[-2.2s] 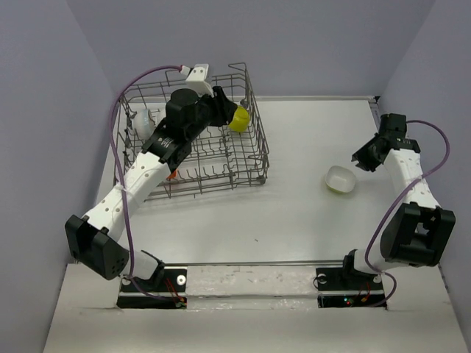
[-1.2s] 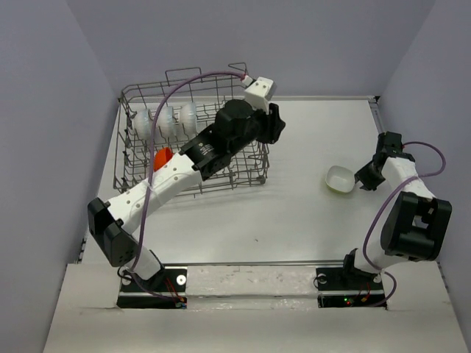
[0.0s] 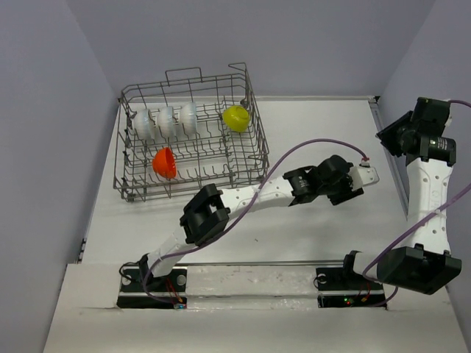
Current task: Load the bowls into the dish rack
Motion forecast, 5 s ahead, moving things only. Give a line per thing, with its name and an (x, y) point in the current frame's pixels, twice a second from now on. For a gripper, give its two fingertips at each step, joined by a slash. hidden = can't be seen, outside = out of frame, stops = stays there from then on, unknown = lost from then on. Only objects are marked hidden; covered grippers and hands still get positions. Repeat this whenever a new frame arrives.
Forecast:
square green bowl with white interior: hidden (341, 179) hidden hidden hidden hidden hidden (336, 178) (331, 175) (333, 171) (311, 155)
robot's left gripper: (345, 182)/(349, 195) (337, 187)/(340, 199) (338, 179)/(341, 192) (339, 179)/(341, 192) (337, 183)/(340, 196) (337, 183)/(340, 197) (336, 187)/(338, 199) (338, 191)/(338, 192) (334, 192)/(334, 192) (344, 187)/(344, 187) (322, 175)/(322, 175)
robot's right gripper: (378, 135)/(382, 140) (382, 128)/(386, 134) (380, 128)/(383, 133) (379, 128)/(383, 133) (379, 128)/(383, 133) (379, 128)/(383, 133) (379, 128)/(383, 133) (379, 128)/(383, 133) (379, 125)/(383, 131) (383, 115)/(387, 121) (382, 108)/(386, 115)

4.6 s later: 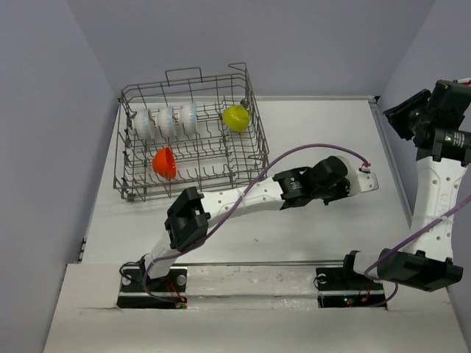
square green bowl with white interior: (335, 170) (302, 148) (267, 111) (243, 114) (236, 129) (236, 114) (236, 114) (236, 116) (237, 123) (239, 128) (242, 134)
robot's left gripper: (341, 188)/(341, 188) (312, 165)/(312, 165) (278, 123)/(278, 123) (240, 108)/(240, 108) (232, 122)/(232, 122) (230, 105)/(230, 105) (232, 105)/(232, 105) (233, 106)/(233, 106) (235, 112)/(235, 112) (236, 117)/(236, 117) (244, 124)/(244, 124)
robot's right gripper: (384, 112)/(388, 118) (379, 109)/(383, 115) (357, 111)/(361, 116) (320, 105)/(324, 109) (282, 110)/(287, 112) (267, 119)/(273, 120) (260, 135)/(265, 136) (259, 136)/(259, 136) stops

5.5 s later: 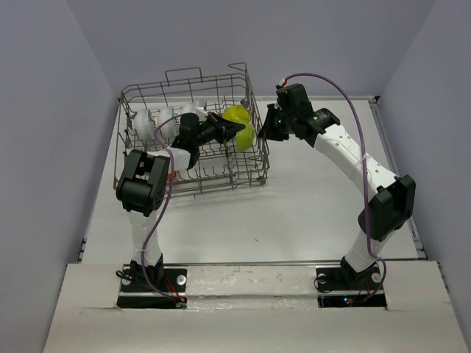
square green bowl with white interior: (244, 137) (246, 139) (246, 140) (245, 140) (243, 140) (240, 139) (238, 138) (236, 137) (236, 137) (234, 137) (232, 135)
robot's left gripper: (245, 126)/(245, 126) (246, 129)/(246, 129) (246, 130)/(246, 130) (245, 131)/(245, 131) (243, 131)/(243, 131) (239, 131)/(239, 131) (238, 130)/(238, 130) (236, 129)/(236, 129) (234, 128)/(234, 128) (232, 130)/(232, 130) (229, 130)/(230, 130)

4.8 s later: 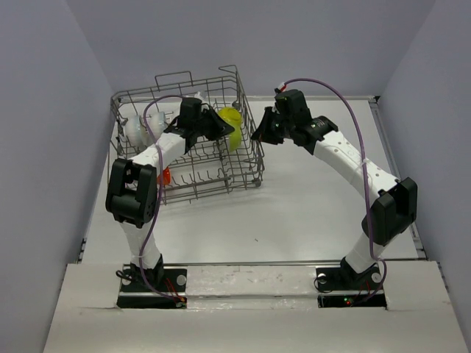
square green bowl with white interior: (233, 136) (231, 134) (230, 132) (226, 131) (223, 129) (220, 127) stops
round yellow-green bowl: (229, 119) (228, 118) (227, 115) (226, 114) (226, 112) (226, 109) stops
robot's left gripper: (230, 130)/(230, 130) (228, 130)/(228, 129) (226, 130)/(227, 130) (222, 132)/(225, 131) (221, 132)/(223, 131) (194, 145)/(197, 144) (196, 146)/(202, 144) (204, 119)/(221, 115) (207, 116)/(227, 111) (206, 117)/(225, 113) (207, 120)/(226, 116)

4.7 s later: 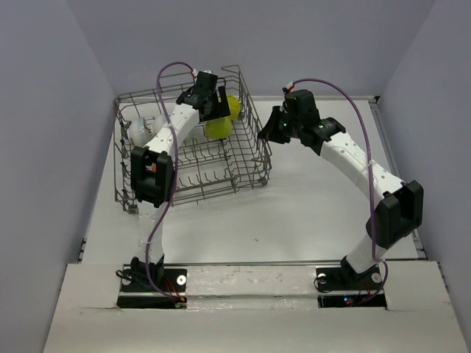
square green bowl with white interior: (218, 126) (221, 125) (224, 126) (224, 128) (224, 131) (224, 131) (226, 131) (227, 131) (227, 131) (228, 130) (235, 127)
robot's left gripper: (207, 119)/(226, 115) (208, 121)/(228, 117) (213, 121)/(233, 117) (216, 120)/(235, 116) (221, 118)/(240, 115) (223, 117)/(243, 114) (227, 117)/(246, 114) (230, 116)/(249, 114) stops

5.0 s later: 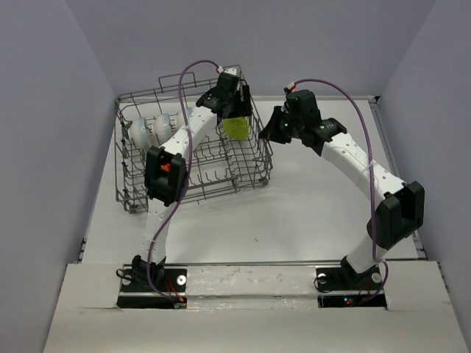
robot's left gripper: (230, 114)/(250, 112) (229, 107)/(249, 106) (205, 83)/(229, 80) (174, 105)/(201, 100) (154, 126)/(182, 118) (152, 127)/(180, 119) (151, 127)/(179, 120) (151, 127)/(179, 120) (152, 126)/(180, 120) (154, 126)/(182, 120) (168, 123)/(195, 121)
robot's right gripper: (262, 136)/(262, 136) (262, 136)/(262, 136) (262, 136)/(262, 136) (262, 136)/(262, 136) (263, 136)/(263, 136) (263, 135)/(266, 136) (264, 135)/(273, 138) (263, 132)/(279, 137) (259, 128)/(277, 134) (261, 118)/(281, 124) (307, 109)/(327, 115)

